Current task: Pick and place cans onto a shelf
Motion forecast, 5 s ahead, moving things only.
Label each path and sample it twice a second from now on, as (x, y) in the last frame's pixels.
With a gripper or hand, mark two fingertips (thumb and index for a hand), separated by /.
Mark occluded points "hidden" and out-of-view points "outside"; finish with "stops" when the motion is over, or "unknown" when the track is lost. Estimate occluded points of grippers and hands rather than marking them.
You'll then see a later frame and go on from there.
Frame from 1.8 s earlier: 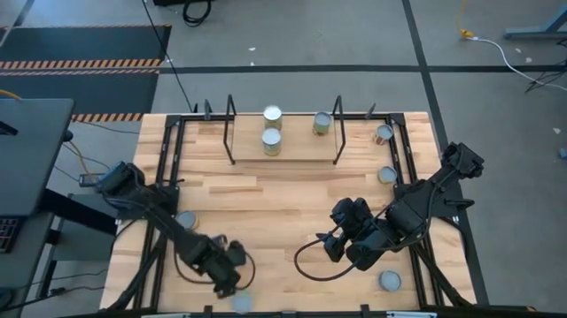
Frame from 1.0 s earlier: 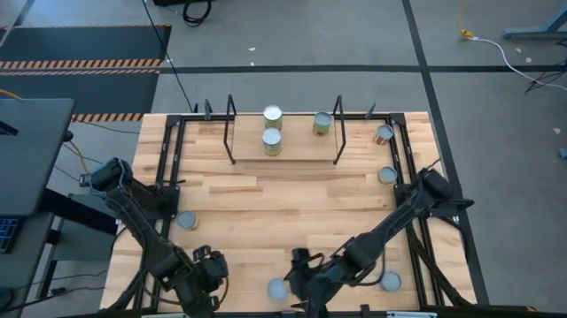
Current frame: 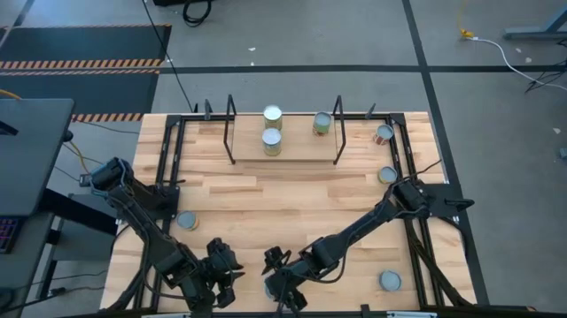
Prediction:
red-labelled can: (275, 289) (275, 288) (295, 225) (315, 163) (320, 148) (318, 145) (319, 143) stops
robot's left gripper: (243, 270)/(245, 275) (242, 264)/(244, 270) (231, 243)/(231, 250) (249, 188)/(251, 193) (252, 132)/(255, 136) (252, 111)/(256, 116) (250, 105)/(254, 109) (247, 101)/(251, 106) (247, 100)/(251, 105) (246, 101)/(249, 106) (230, 85)/(235, 90)
robot's right gripper: (275, 302)/(263, 277) (277, 302)/(267, 280) (281, 253)/(281, 234) (310, 166)/(316, 150) (314, 148)/(320, 133) (313, 147)/(321, 130) (320, 143)/(327, 125) (304, 134)/(309, 120) (309, 139)/(314, 125) (304, 137)/(310, 123) (266, 126)/(273, 106)

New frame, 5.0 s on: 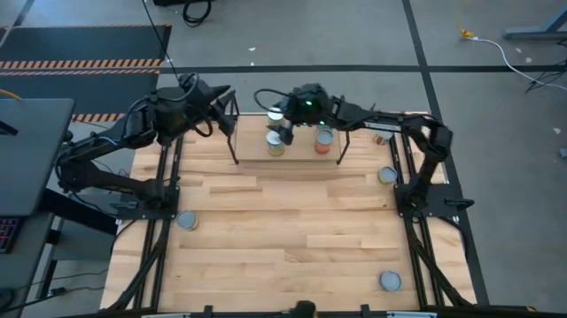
yellow-labelled can: (276, 142) (276, 142) (283, 142) (295, 141) (299, 140) stops
olive-labelled can: (276, 118) (276, 119) (283, 121) (290, 121) (292, 121) (292, 121) (292, 121) (299, 120) stops
operator's hand: outside (310, 311)/(311, 292) (322, 310)/(324, 291) (334, 310)/(336, 289) outside outside outside outside outside outside outside
robot's left gripper: (230, 85)/(235, 90) (230, 89)/(234, 93) (228, 87)/(233, 92) (228, 87)/(232, 92) (228, 87)/(232, 92) (228, 87)/(232, 91) (211, 70)/(216, 76) stops
robot's right gripper: (266, 126)/(273, 106) (272, 129)/(276, 112) (283, 132)/(286, 116) (297, 130)/(298, 113) (283, 120)/(292, 107) (288, 113)/(290, 111) (289, 115)/(289, 115) (299, 114)/(299, 114) (294, 122)/(294, 122) (304, 137)/(304, 137) (303, 138)/(303, 138)

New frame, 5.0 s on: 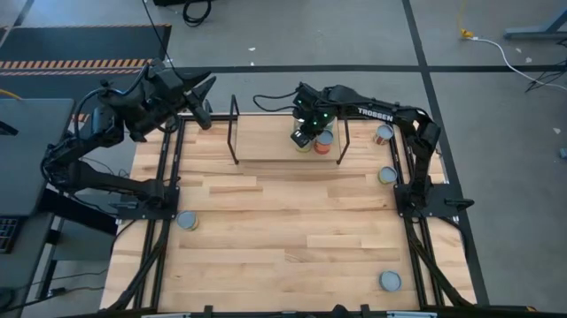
robot's left gripper: (211, 71)/(216, 77) (211, 72)/(216, 77) (211, 72)/(216, 78) (205, 68)/(210, 74) (204, 67)/(209, 72) (206, 87)/(210, 91) (207, 93)/(210, 98) (201, 108)/(205, 113) (184, 101)/(189, 106) (188, 91)/(193, 96) (176, 79)/(186, 86)
robot's right gripper: (303, 138)/(303, 138) (302, 139)/(302, 139) (297, 140)/(297, 140) (300, 138)/(300, 138) (300, 111)/(300, 110) (314, 89)/(317, 86) (322, 82)/(339, 77) (352, 93)/(376, 94) (366, 120)/(388, 128) (382, 132)/(394, 149) (381, 122)/(389, 140)

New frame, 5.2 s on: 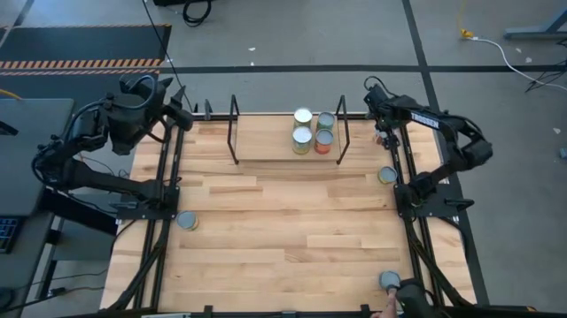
orange and white can: (383, 134) (383, 134) (385, 131) hidden hidden hidden hidden (279, 124) stops
operator's hand: (374, 315)/(392, 290) (372, 315)/(391, 292) (377, 315)/(395, 298) (351, 313)/(364, 297) (319, 312)/(323, 294) (306, 311)/(306, 291) (310, 310)/(311, 285) (318, 314)/(322, 292) outside outside outside
robot's left gripper: (174, 78)/(186, 86) (171, 78)/(186, 86) (162, 71)/(177, 78) (186, 76)/(199, 87) (188, 78)/(200, 89) (187, 75)/(200, 84) (186, 72)/(199, 81) stops
robot's right gripper: (377, 121)/(384, 139) (380, 125)/(386, 142) (382, 131)/(386, 143) (352, 73)/(365, 83) (275, 90)/(286, 82) (267, 126)/(274, 114) (274, 130)/(281, 115) (281, 113)/(292, 98) (299, 112)/(300, 111) stops

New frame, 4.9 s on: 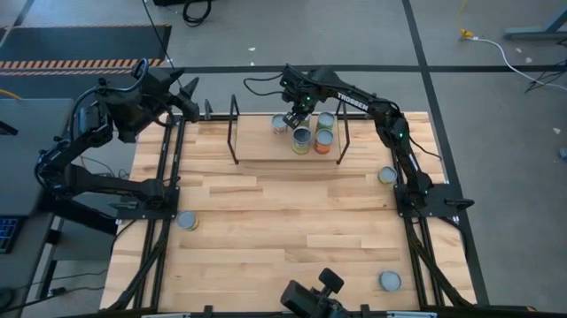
robot's right gripper: (299, 115)/(299, 115) (299, 117)/(299, 117) (301, 133)/(301, 133) (302, 135)/(302, 135) (298, 135)/(298, 135) (302, 140)/(302, 140) (300, 137)/(300, 137) (304, 139)/(304, 139) (299, 140)/(299, 140) stops

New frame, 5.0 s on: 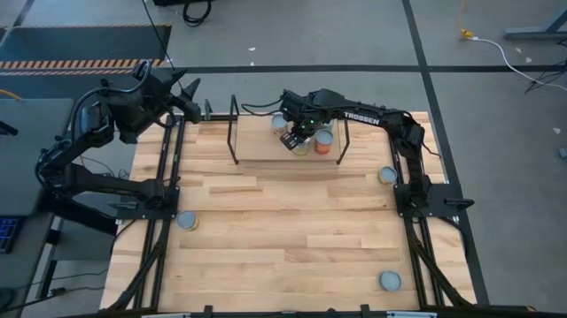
robot's left gripper: (187, 69)/(200, 78) (187, 69)/(200, 78) (187, 69)/(200, 78) (187, 69)/(200, 78) (187, 69)/(200, 77) (205, 132)/(212, 143) (193, 201)/(205, 213) (182, 213)/(198, 226) (179, 213)/(194, 227) (176, 223)/(188, 236) (195, 215)/(205, 227)
robot's right gripper: (298, 138)/(298, 138) (309, 125)/(309, 124) (368, 148)/(375, 140) (347, 204)/(350, 190) (338, 198)/(342, 183) (329, 156)/(337, 144) (326, 158)/(331, 143) (329, 172)/(333, 157) (328, 171)/(333, 158) (328, 169)/(333, 156) (328, 166)/(333, 153)

